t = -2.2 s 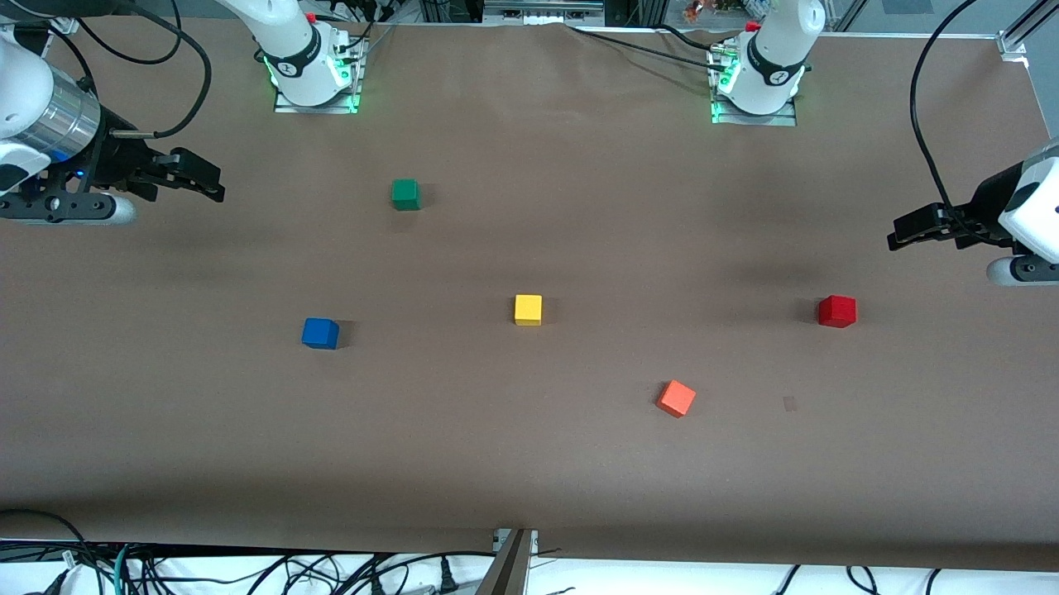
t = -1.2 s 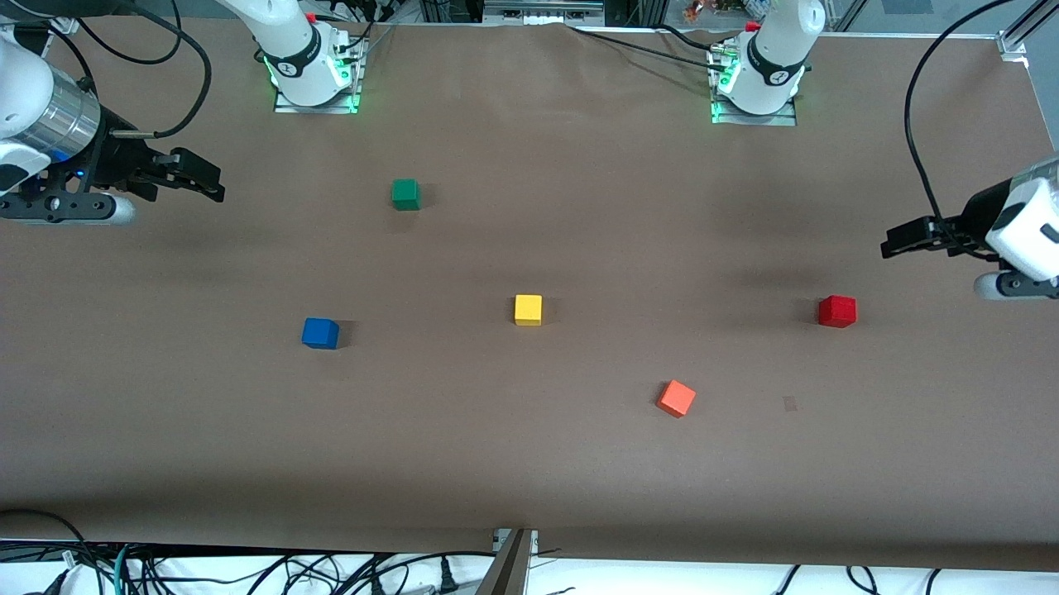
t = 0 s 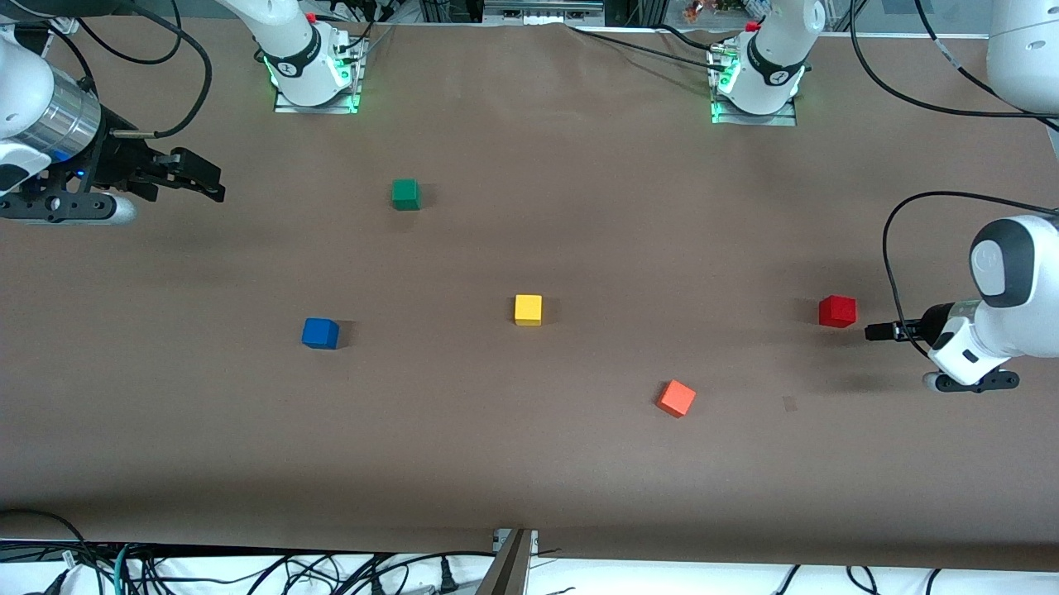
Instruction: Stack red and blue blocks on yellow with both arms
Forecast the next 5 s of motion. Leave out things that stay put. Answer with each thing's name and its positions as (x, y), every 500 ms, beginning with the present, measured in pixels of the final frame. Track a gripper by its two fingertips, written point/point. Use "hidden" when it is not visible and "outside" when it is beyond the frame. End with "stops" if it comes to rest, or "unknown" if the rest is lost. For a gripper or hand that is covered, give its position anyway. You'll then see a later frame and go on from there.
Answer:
red block: (837, 311) (837, 311) (837, 311) (837, 311) (837, 311) (837, 311) (819, 324) (739, 328) (662, 322) hidden (529, 294)
robot's left gripper: (868, 334)/(915, 331) (834, 336)/(877, 335) (820, 323)/(862, 326) (820, 307)/(863, 312) (824, 301)/(866, 308) (824, 301)/(852, 306) (821, 307)/(846, 313) (752, 326)/(780, 328) (586, 293)/(615, 292) (525, 280)/(553, 280) (510, 279)/(537, 280)

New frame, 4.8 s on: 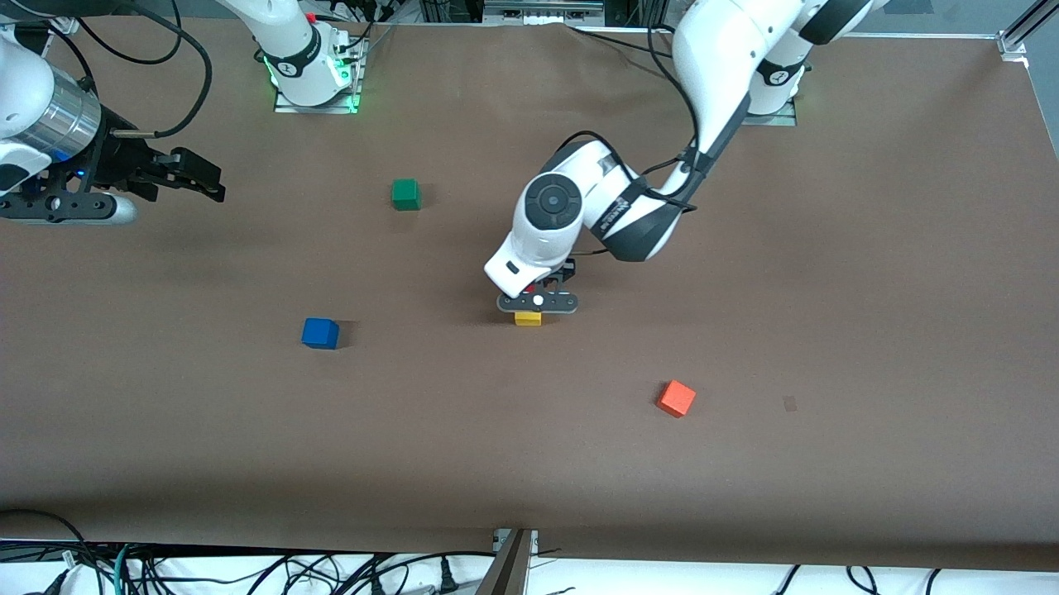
blue block: (321, 334) (321, 334) (321, 334) (321, 334) (321, 334) (321, 334) (321, 334) (321, 334) (324, 335) (380, 319) (448, 298)
robot's left gripper: (514, 280)/(541, 281) (513, 289)/(540, 290) (514, 292)/(540, 292) (514, 292)/(540, 292) (513, 292)/(539, 292) (504, 293)/(546, 293) (541, 326)/(589, 321) (684, 371)/(737, 360) (820, 343)/(880, 332) (913, 295)/(978, 289) (890, 232)/(958, 228)
robot's right gripper: (159, 195)/(220, 196) (158, 198)/(219, 198) (153, 206)/(216, 207) (173, 226)/(233, 227) (214, 251)/(269, 252) (263, 307)/(311, 309) (279, 319)/(323, 320) (293, 330)/(335, 331) (306, 332)/(331, 332) (365, 313)/(392, 310) (486, 274)/(514, 271)

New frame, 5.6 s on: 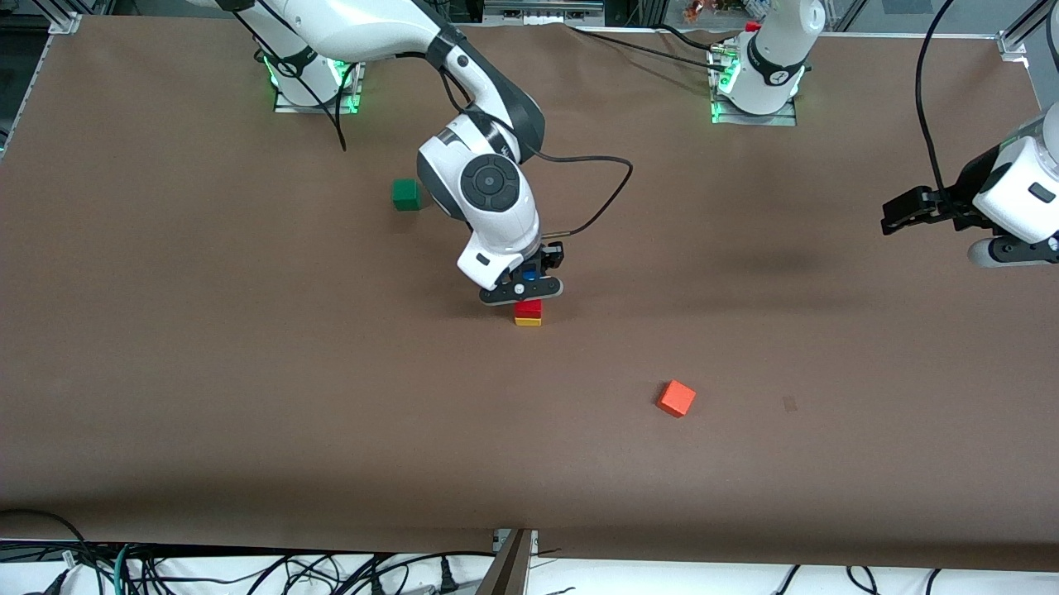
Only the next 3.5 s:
robot's right gripper: (513, 274)/(540, 270) (513, 279)/(540, 276) (515, 282)/(541, 279) (511, 285)/(537, 283) (498, 286)/(545, 283) (470, 270)/(523, 270) (330, 248)/(390, 247) (218, 185)/(280, 183)

